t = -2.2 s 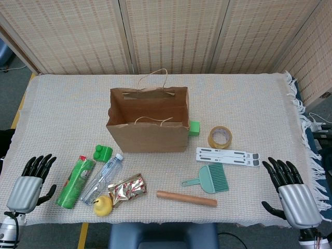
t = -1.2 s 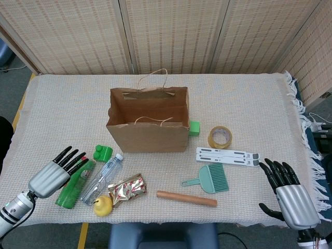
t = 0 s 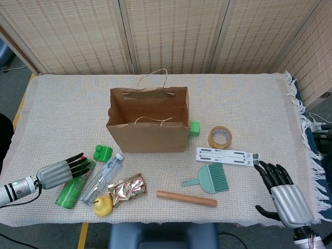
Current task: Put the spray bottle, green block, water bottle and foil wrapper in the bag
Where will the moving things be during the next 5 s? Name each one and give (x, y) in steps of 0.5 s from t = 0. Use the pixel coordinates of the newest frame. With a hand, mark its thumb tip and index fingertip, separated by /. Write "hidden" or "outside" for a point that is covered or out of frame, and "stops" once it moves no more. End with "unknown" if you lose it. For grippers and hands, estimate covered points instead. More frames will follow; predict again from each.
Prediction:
green cylindrical can: (75, 183) (74, 184) (73, 189) (70, 173) (56, 134) (58, 101) (94, 100) (130, 116) (140, 122) (144, 120) (160, 123)
left robot hand: (78, 182)/(90, 170) (74, 188)/(87, 179) (74, 195)/(86, 189) (72, 180)/(82, 173) (58, 150)/(64, 127) (67, 112)/(64, 85) (104, 108)/(102, 82) (136, 130)/(135, 94) (144, 135)/(142, 98) (147, 130)/(143, 95) (132, 122)/(128, 89)
right robot hand: (255, 206)/(254, 165) (255, 206)/(253, 165) (254, 206)/(252, 165) (254, 206)/(252, 165) (253, 208)/(251, 166) (252, 208)/(250, 167) (252, 208)/(250, 167) (252, 208)/(249, 167) stops

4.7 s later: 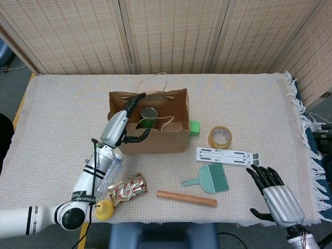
green cylindrical can: (148, 119) (167, 126) stops
green studded toy block: hidden (103, 154) (103, 154) (103, 154) (103, 154) (103, 154) (103, 154) (102, 154) (83, 133) (65, 106) (94, 99)
left robot hand: (149, 129)/(145, 94) (120, 117)/(116, 86) (81, 135)/(82, 109) (69, 158)/(76, 133) (88, 169)/(103, 147) (97, 164)/(113, 144) (98, 164)/(113, 145) (100, 163)/(112, 148) (85, 141)/(90, 126) (68, 110)/(63, 95) (97, 103)/(92, 85)

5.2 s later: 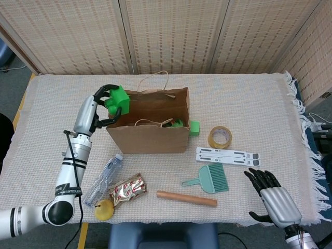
green studded toy block: (117, 101) (138, 109) (144, 122) (133, 127) (136, 126) stops
clear water bottle: (103, 181) (103, 181) (103, 181) (103, 181) (103, 181) (103, 181) (103, 181) (102, 181) (100, 179) (95, 176) (92, 174)
left robot hand: (120, 107)/(119, 87) (141, 118)/(145, 98) (139, 119)/(142, 92) (86, 110)/(89, 94) (50, 130)/(54, 112) (67, 164)/(79, 157) (93, 189)/(108, 186) (105, 189)/(122, 186) (108, 184)/(124, 181) (106, 175)/(123, 170) (101, 166)/(118, 161)

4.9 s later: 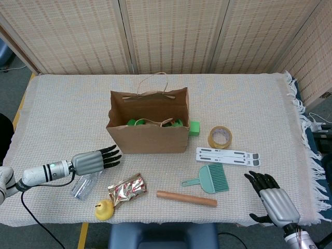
clear water bottle: (92, 174) (92, 174) (92, 174) (92, 174) (90, 174) (78, 158) (66, 129) (64, 110) (95, 100) (121, 116) (136, 123)
left robot hand: (103, 168)/(120, 162) (94, 162)/(109, 157) (91, 182)/(107, 178) (91, 184)/(108, 180) (88, 186)/(103, 181) (79, 170)/(89, 165) (70, 142)/(77, 129) (68, 127)/(72, 100) (104, 115)/(104, 84) (128, 130)/(132, 101) (138, 139)/(147, 107)
right robot hand: (250, 214)/(244, 174) (248, 216)/(243, 175) (247, 216)/(241, 176) stops

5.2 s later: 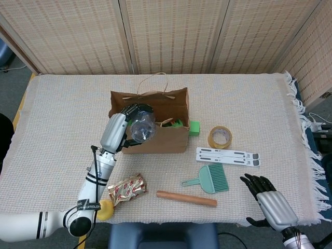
clear water bottle: (143, 126) (154, 127) (148, 122) (153, 121) (158, 121) stops
left robot hand: (142, 142)/(153, 110) (156, 138)/(159, 103) (150, 132)/(151, 100) (149, 126)/(149, 94) (122, 114)/(122, 85) (84, 128)/(89, 103) (59, 179)/(76, 162) (66, 212)/(86, 196) (85, 224)/(105, 208) (99, 226)/(118, 210) (105, 225)/(125, 209)

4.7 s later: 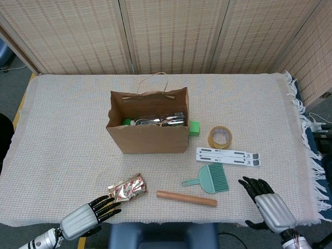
gold foil wrapper: (128, 190) (128, 190) (127, 190) (119, 188) (107, 170) (81, 147) (74, 115) (121, 103) (155, 106) (164, 109) (168, 116)
yellow pear: (104, 210) (104, 210) (101, 205) (94, 196) (83, 176) (57, 156) (50, 131) (93, 116) (126, 115) (137, 112) (137, 112)
left robot hand: (102, 227)/(121, 210) (108, 225)/(128, 209) (104, 214)/(120, 200) (99, 202)/(110, 191) (90, 181)/(96, 170) (65, 162)/(68, 150) (60, 136)/(63, 125) (103, 121)/(106, 111) (135, 121)/(139, 110) (143, 120)/(149, 104) (142, 121)/(156, 97)

